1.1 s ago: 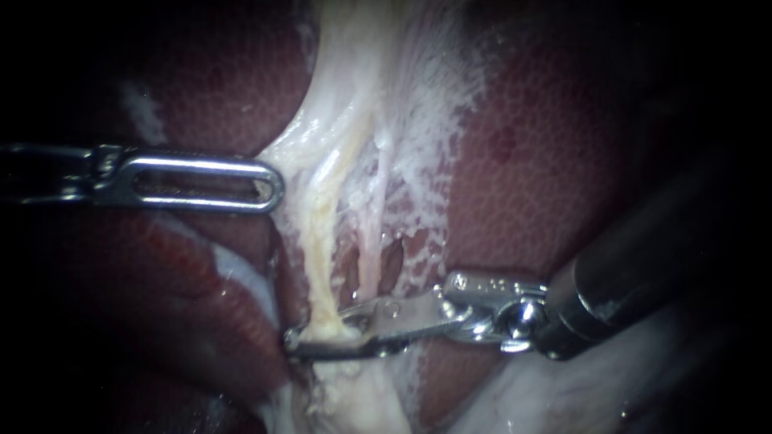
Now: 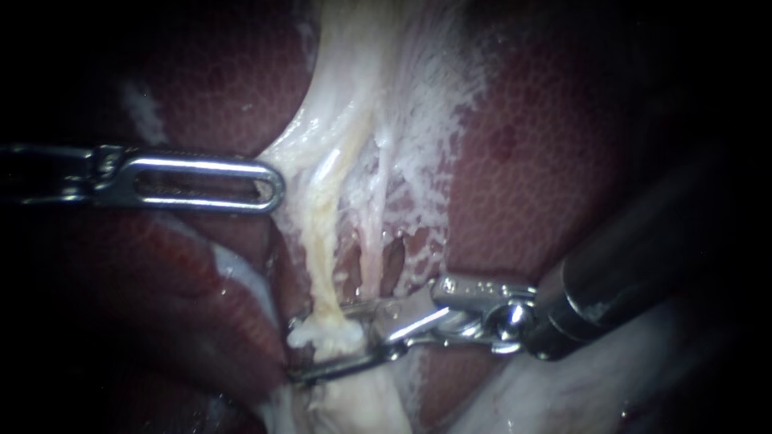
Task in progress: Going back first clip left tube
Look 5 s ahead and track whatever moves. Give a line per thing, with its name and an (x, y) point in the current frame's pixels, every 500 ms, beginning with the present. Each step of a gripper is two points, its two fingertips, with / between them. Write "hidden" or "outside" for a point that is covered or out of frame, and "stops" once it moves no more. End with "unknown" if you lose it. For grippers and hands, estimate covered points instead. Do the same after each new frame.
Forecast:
white surgical clip: (324, 332) (319, 326) (314, 323) (328, 327) (336, 328) (337, 331) (340, 332) (345, 333) (349, 333) (354, 334) (357, 333)
pale gallbladder with ducts: (345, 135) (345, 135) (344, 135) (345, 136) (346, 136) (346, 138) (347, 139) (352, 142) (358, 144) (362, 146) (367, 146)
left gripper: (282, 187)/(276, 190) (283, 188)/(277, 192) (283, 188)/(277, 192) (284, 189)/(278, 193) (285, 190)/(279, 193) (285, 191)/(279, 194) (289, 194)/(283, 198) (306, 207)/(300, 210) (322, 219)/(316, 223) (336, 225)/(330, 229) (346, 221)/(340, 224)
right gripper: (289, 323)/(289, 375) (284, 318)/(291, 388) (277, 316)/(291, 393) (285, 307)/(298, 384) (323, 280)/(337, 361) (394, 247)/(405, 330) (457, 216)/(469, 307) (469, 208)/(481, 299) (480, 199)/(493, 291) (487, 194)/(500, 286) (485, 194)/(498, 286)

